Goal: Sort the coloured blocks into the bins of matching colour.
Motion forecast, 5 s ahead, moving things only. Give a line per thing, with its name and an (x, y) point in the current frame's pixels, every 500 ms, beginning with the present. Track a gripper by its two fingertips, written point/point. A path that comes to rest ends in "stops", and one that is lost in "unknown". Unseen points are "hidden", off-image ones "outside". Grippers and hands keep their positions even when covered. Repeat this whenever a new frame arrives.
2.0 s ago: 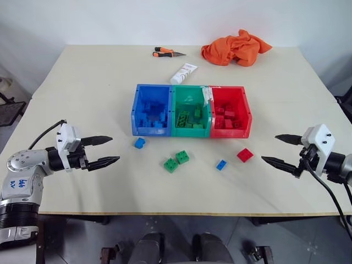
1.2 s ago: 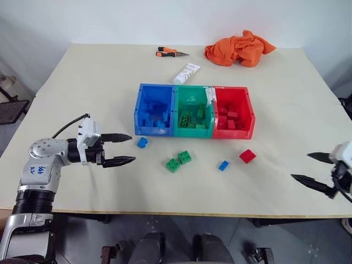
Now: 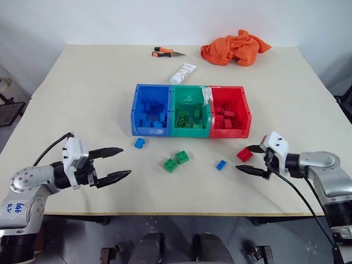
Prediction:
red block: (245, 155) (243, 155) (239, 103) (222, 110) (220, 111) (218, 111) (221, 111) (218, 111) (217, 111) hidden hidden
narrow blue block: (221, 165) (220, 164) (220, 164) (220, 165) (220, 165) (219, 164) (221, 165) (219, 163) (205, 140) (160, 105) (143, 114)
green square block: (182, 157) (181, 157) (180, 157) (180, 157) (181, 157) (180, 157) (182, 157) (180, 157) (179, 157) (177, 158) (175, 158)
chunky blue block: (140, 143) (139, 144) (138, 144) (138, 144) (139, 143) (137, 144) (139, 143) (137, 144) (136, 144) (133, 145) (131, 146)
left gripper: (124, 150)/(131, 171) (125, 142)/(133, 163) (129, 136)/(137, 157) (132, 134)/(140, 155) (134, 134)/(141, 154) (133, 136)/(139, 157) (128, 146)/(137, 167) (124, 145)/(134, 166) (124, 141)/(134, 162) (126, 138)/(136, 159) (126, 133)/(137, 154)
right gripper: (245, 147)/(235, 166) (238, 150)/(233, 158) (242, 94)/(230, 105) (236, 90)/(222, 108) (267, 143)/(258, 166) (267, 151)/(260, 176) (218, 153)/(219, 177) (214, 157)/(215, 168) (202, 134)/(201, 145) (160, 95)/(156, 108) (152, 81)/(143, 103)

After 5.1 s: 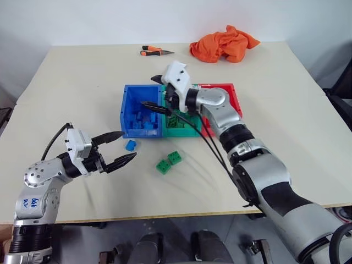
narrow blue block: (139, 116) (144, 114) (145, 115) (146, 114) (146, 115) (143, 115) (143, 115) (142, 115) (143, 115) (149, 114) (149, 114)
green square block: (174, 158) (178, 157) (179, 157) (179, 157) (179, 156) (174, 150) (182, 131) (188, 116) (189, 116) (195, 116) (195, 116)
green square block: (163, 167) (166, 166) (167, 166) (168, 166) (168, 166) (166, 166) (166, 166) (165, 166) (166, 166) (171, 165) (171, 165)
chunky blue block: (131, 146) (135, 144) (136, 144) (137, 144) (136, 144) (134, 145) (134, 145) (133, 145) (134, 145) (139, 143) (139, 143)
left gripper: (125, 133)/(137, 153) (125, 136)/(134, 156) (125, 139)/(132, 159) (126, 142)/(133, 163) (125, 149)/(131, 171) (125, 147)/(132, 169) (127, 142)/(134, 164) (123, 143)/(132, 164) (104, 161)/(116, 181) (122, 162)/(134, 182) (163, 156)/(172, 175)
right gripper: (150, 78)/(140, 102) (209, 130)/(206, 157) (242, 151)/(237, 175) (203, 144)/(200, 168) (179, 147)/(177, 167) (179, 145)/(177, 156) (187, 117)/(181, 135) (200, 102)/(192, 127) (225, 134)/(227, 160) (227, 130)/(226, 155) (230, 134)/(226, 160)

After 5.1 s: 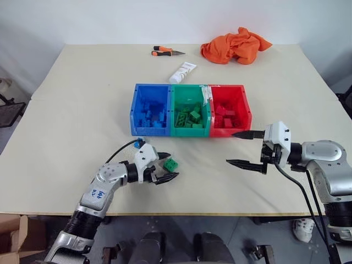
green square block: (171, 165) (180, 151) (190, 125) (189, 104) (182, 106) (182, 106) (182, 105) stops
chunky blue block: (139, 143) (143, 142) (145, 141) hidden (139, 143) (139, 142) (139, 142) (140, 143) (142, 143) (149, 113) (154, 111)
left gripper: (171, 155)/(179, 173) (181, 142)/(190, 157) (191, 117)/(202, 129) (182, 101)/(195, 117) (132, 129)/(144, 150) (114, 141)/(127, 160) (128, 136)/(142, 152) (136, 137)/(148, 147) (141, 140)/(149, 145) (148, 108)/(157, 115) (148, 89)/(161, 105)
right gripper: (231, 135)/(225, 161) (241, 131)/(233, 157) (253, 130)/(240, 154) (259, 127)/(243, 151) (249, 119)/(237, 143) (237, 116)/(229, 141) (237, 119)/(229, 144) (241, 121)/(231, 146) (243, 120)/(233, 144) (247, 119)/(234, 144) (247, 119)/(236, 144)

